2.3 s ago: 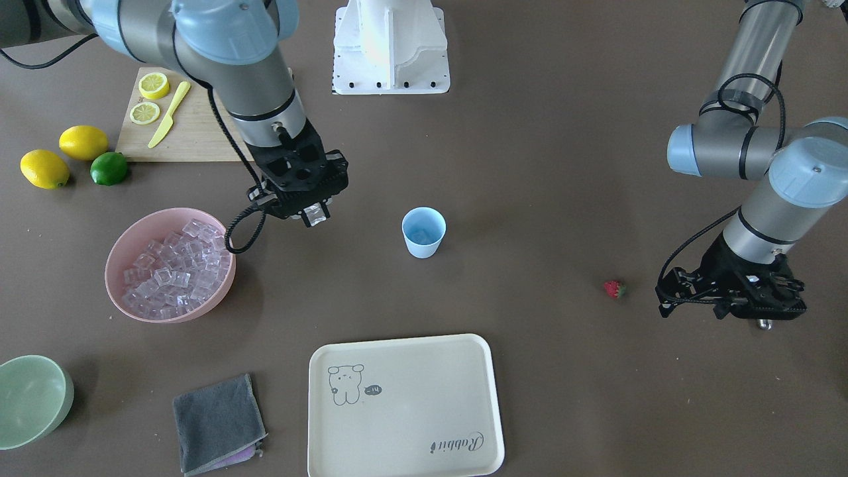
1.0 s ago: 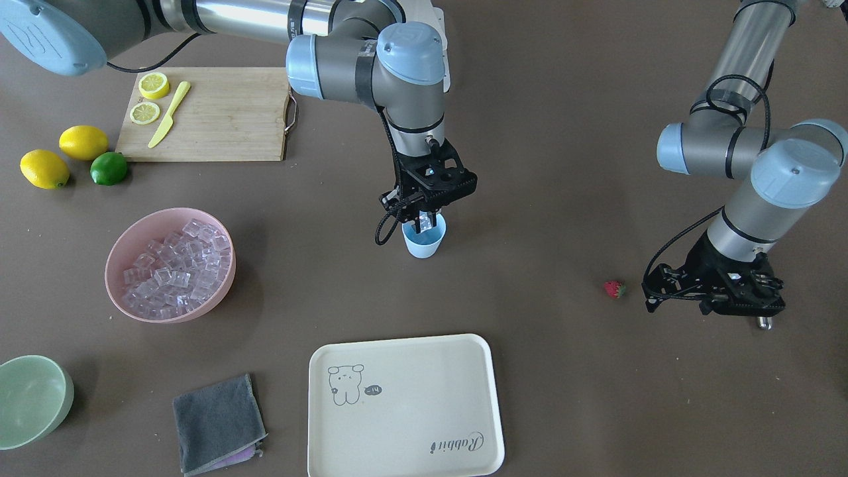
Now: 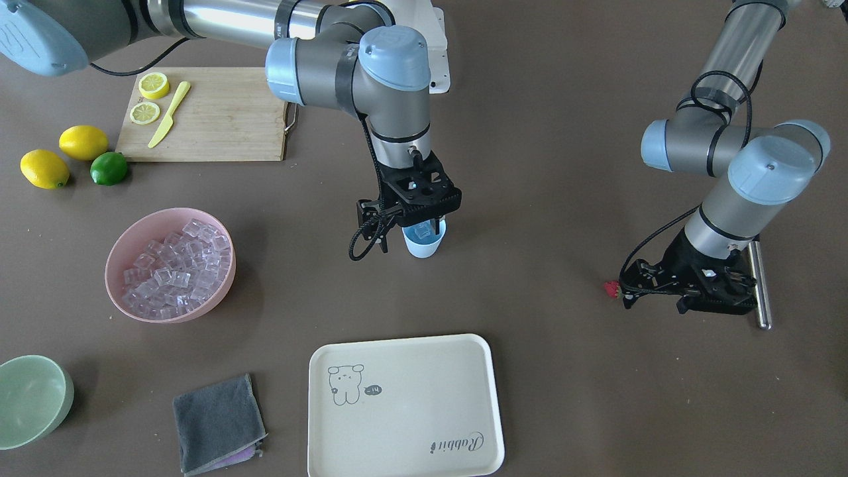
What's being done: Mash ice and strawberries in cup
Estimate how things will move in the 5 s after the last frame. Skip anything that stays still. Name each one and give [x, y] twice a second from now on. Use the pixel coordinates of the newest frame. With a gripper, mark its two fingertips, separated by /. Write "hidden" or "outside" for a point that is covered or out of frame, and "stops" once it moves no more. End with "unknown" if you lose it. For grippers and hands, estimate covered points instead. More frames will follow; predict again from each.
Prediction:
red strawberry: [615, 288] [615, 288] [615, 288] [615, 288] [617, 289] [613, 288] [564, 272] [507, 251] [446, 229] [421, 222] [419, 226]
robot's left gripper: [679, 309]/[629, 304] [633, 296]/[586, 290] [636, 288]/[590, 283] [640, 292]/[598, 288] [631, 296]/[612, 294] [626, 295]/[609, 293] [585, 284]/[566, 283] [485, 243]/[466, 240] [431, 227]/[413, 224] [430, 225]/[413, 223] [445, 219]/[402, 214]
robot's right gripper: [433, 235]/[387, 251] [254, 275]/[192, 306] outside outside outside outside outside outside outside outside outside

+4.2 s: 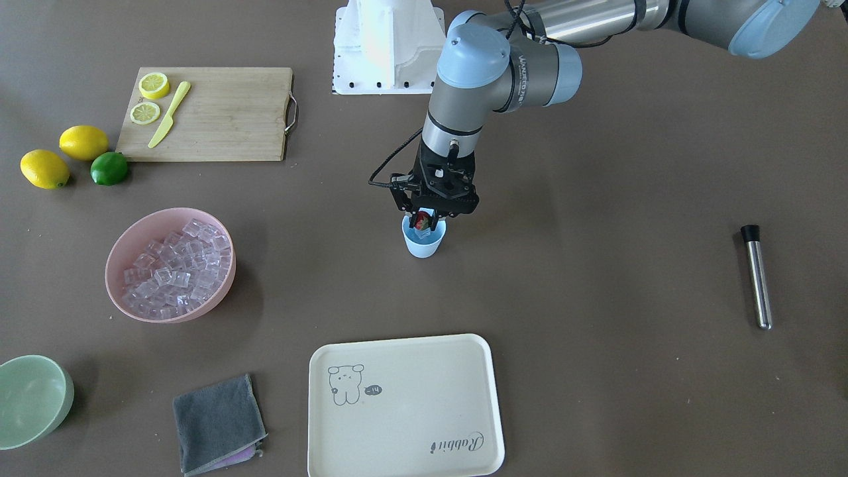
steel muddler with black tip: [757, 277] [757, 277] [757, 277] [757, 277] [757, 277] [757, 277] [757, 277] [757, 277] [754, 279] [712, 299] [670, 318]
robot's left gripper: [430, 227]/[413, 225] [430, 224]/[411, 222] [486, 230]/[437, 225] [670, 273]/[617, 267] [797, 285]/[744, 279] [810, 291]/[759, 286] [800, 289]/[751, 283] [785, 285]/[739, 278] [771, 283]/[746, 279] [755, 296]/[741, 294] [715, 343]/[697, 343]

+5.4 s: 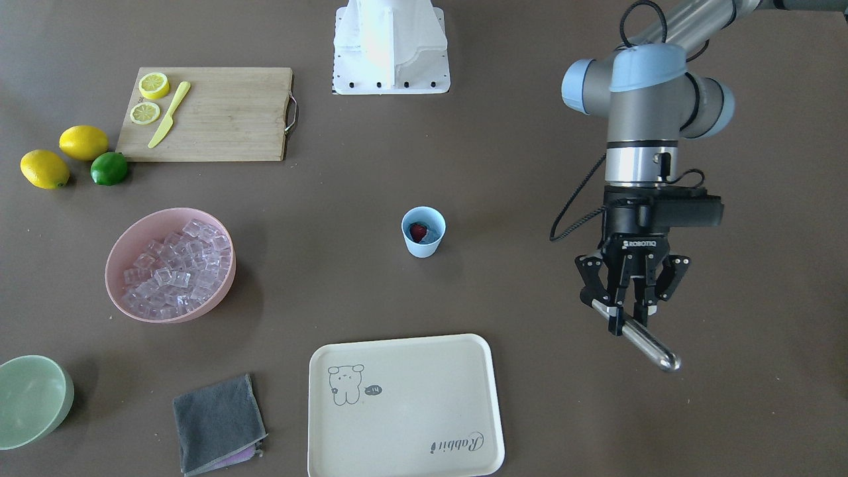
steel muddler with black tip: [635, 334] [537, 270] [465, 224] [435, 211] [418, 207] [417, 213] [417, 221] [417, 227] [413, 222] [416, 228] [417, 231]
robot's left gripper: [638, 335]/[619, 336] [522, 266]/[502, 267] [473, 227]/[454, 227] [445, 214]/[427, 214] [424, 213]/[407, 212] [424, 220]/[408, 219] [425, 228]/[408, 227] [432, 240]/[415, 239] [418, 226]/[401, 224] [424, 233]/[407, 231] [427, 241]/[411, 239]

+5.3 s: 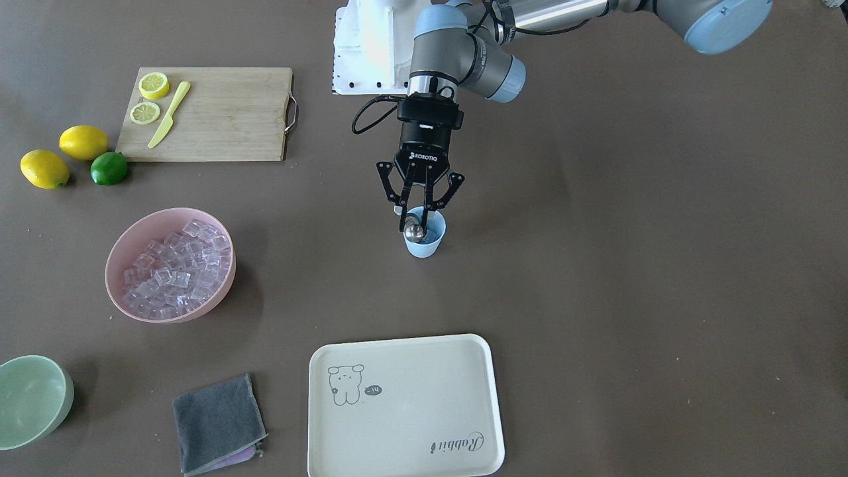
steel muddler with black tip: [415, 231] [532, 267] [649, 303] [689, 298] [714, 285] [735, 274] stops
robot's left gripper: [421, 237]/[404, 234] [461, 267]/[442, 263] [639, 309]/[622, 308] [743, 281]/[728, 280] [760, 273]/[744, 271] [770, 261]/[726, 256] outside/[829, 219] outside outside outside outside

